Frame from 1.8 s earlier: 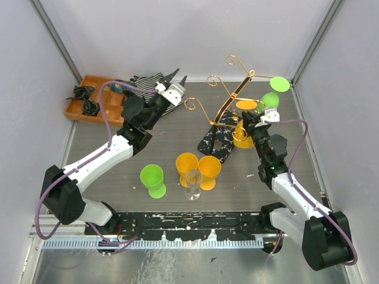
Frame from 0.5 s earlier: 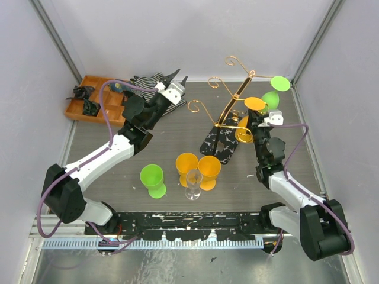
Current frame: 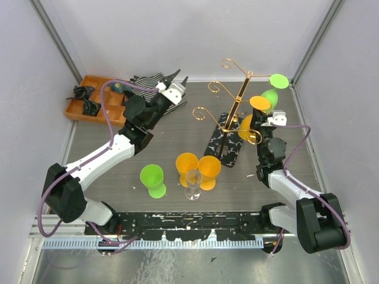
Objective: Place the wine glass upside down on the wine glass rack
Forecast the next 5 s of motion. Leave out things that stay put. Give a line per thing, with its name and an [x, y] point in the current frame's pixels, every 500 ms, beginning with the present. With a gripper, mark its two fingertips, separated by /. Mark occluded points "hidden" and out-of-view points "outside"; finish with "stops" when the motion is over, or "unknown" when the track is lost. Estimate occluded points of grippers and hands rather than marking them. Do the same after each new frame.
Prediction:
orange wine glass: [252, 118] [258, 116] [262, 118] [264, 123] [267, 126] [268, 123] [270, 125] [270, 128] [266, 127] stops
gold wine glass rack: [231, 120] [233, 120] [235, 120] [236, 123] [238, 125] stops
green wine glass: [272, 92] [271, 90] [273, 92] [277, 95] stops
robot's right gripper: [257, 108]/[258, 108] [262, 106]/[264, 106] [266, 108]/[268, 108] [268, 112]/[270, 112] [272, 116]/[274, 116] [273, 114]/[275, 114] [276, 117]/[278, 117] [276, 118]/[278, 119] [269, 118]/[271, 118] [262, 123]/[273, 123] [270, 125]/[286, 126]

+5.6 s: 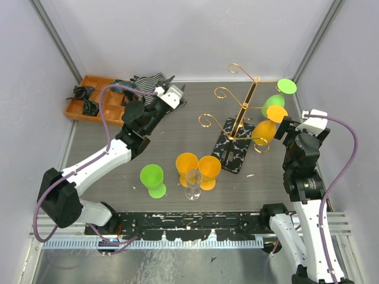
clear wine glass: [194, 184] [194, 184] [194, 184] [194, 184] [192, 184] [191, 184] [189, 184] [187, 168] [181, 133] [171, 103] [162, 103]
robot's left gripper: [175, 77]/[184, 84] [161, 81]/[173, 88] [141, 82]/[158, 88] [143, 99]/[160, 103] [140, 107]/[157, 110] [140, 107]/[157, 111] [140, 107]/[157, 111] [135, 102]/[153, 105] [121, 91]/[141, 90] [131, 102]/[140, 90] [144, 102]/[143, 88]
robot's right gripper: [287, 123]/[310, 130] [283, 88]/[307, 91] [232, 93]/[250, 87] [200, 139]/[214, 130] [195, 165]/[205, 157] [197, 175]/[204, 169] [198, 170]/[198, 170] [199, 155]/[199, 155] [204, 119]/[204, 119] [186, 102]/[186, 101] [176, 101]/[176, 100]

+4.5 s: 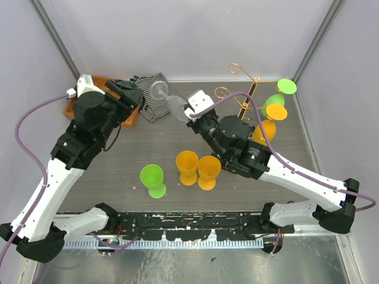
clear wine glass: [171, 103] [163, 103] [156, 102] [158, 95] [158, 72] [170, 75] [188, 79] [206, 85] [218, 87] [226, 87] [230, 87]
robot's left gripper: [131, 102]/[141, 90] [143, 102]/[143, 88] [152, 94]/[151, 91] [155, 84]/[155, 83] [156, 56]/[156, 55] [169, 59]/[170, 59] [194, 65]/[194, 66] [208, 76]/[209, 77] [221, 77]/[222, 78] [230, 83]/[230, 84] [233, 78]/[234, 79]
robot's right gripper: [186, 102]/[187, 102] [176, 100]/[177, 100] [173, 103]/[173, 102] [170, 109]/[178, 102] [190, 106]/[209, 92] [216, 87]/[240, 76] [224, 79]/[250, 69] [217, 68]/[247, 58] [257, 37]/[293, 36] [263, 39]/[295, 37] [264, 39]/[296, 36]

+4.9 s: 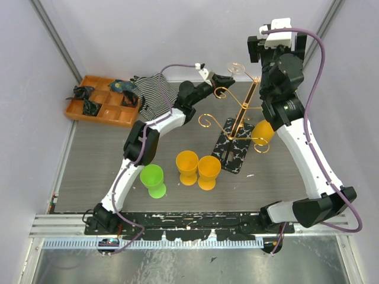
robot's left gripper: [233, 78]/[234, 79] [236, 79]/[237, 80] [233, 75]/[234, 76] [228, 75]/[228, 76] [230, 79]/[231, 80] [226, 84]/[232, 90] [209, 84]/[215, 91] [179, 82]/[193, 91] [145, 102]/[165, 111] [113, 122]/[134, 122] [99, 126]/[121, 122]
robot's right gripper: [263, 39]/[295, 37] [265, 39]/[297, 37] [265, 41]/[296, 39] [264, 44]/[294, 42] [265, 46]/[295, 44] [264, 48]/[294, 45] [255, 52]/[284, 48] [230, 67]/[255, 61] [181, 102]/[201, 88] [171, 143]/[183, 124] [180, 154]/[185, 139]

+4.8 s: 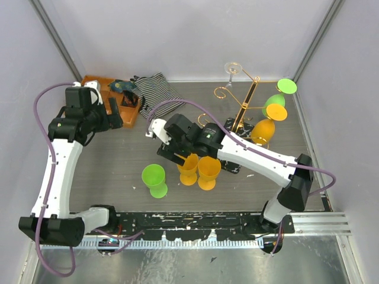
orange wine glass: [187, 167] [187, 167] [187, 167] [177, 153] [167, 119] [154, 106] [143, 100] [137, 101] [135, 100] [135, 100] [136, 97]
robot's left gripper: [100, 125]/[122, 121] [99, 126]/[120, 122] [100, 127]/[121, 122] [102, 124]/[123, 119] [118, 108]/[128, 94] [120, 96]/[118, 78] [124, 97]/[121, 82] [130, 94]/[128, 85] [132, 95]/[131, 87] [130, 90]/[130, 90] [129, 85]/[129, 85]
robot's right gripper: [175, 156]/[183, 138] [182, 154]/[186, 140] [180, 159]/[182, 149] [179, 145]/[179, 145] [173, 108]/[173, 108] [166, 99]/[166, 99] [157, 95]/[157, 95] [151, 97]/[151, 97] [150, 97]/[150, 97] [149, 98]/[149, 98] [147, 108]/[157, 97]

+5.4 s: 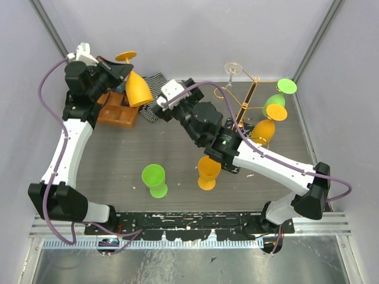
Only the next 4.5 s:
orange wine glass: [136, 83] [155, 93] [185, 98] [198, 103] [208, 107] [217, 110] [219, 108] [215, 106] [212, 107] [218, 106]
robot's left gripper: [132, 67]/[132, 67] [161, 78]/[161, 78] [191, 86]/[191, 86] [209, 94]/[209, 94] [215, 97]/[215, 97] [224, 101]/[224, 101] [228, 99]/[228, 99] [219, 93]/[219, 93] [217, 94]/[217, 94] [220, 97]/[223, 100]
robot's right gripper: [161, 97]/[182, 81] [212, 66]/[238, 57] [230, 65]/[259, 58] [235, 66]/[263, 58] [235, 68]/[263, 60] [236, 70]/[264, 61] stops

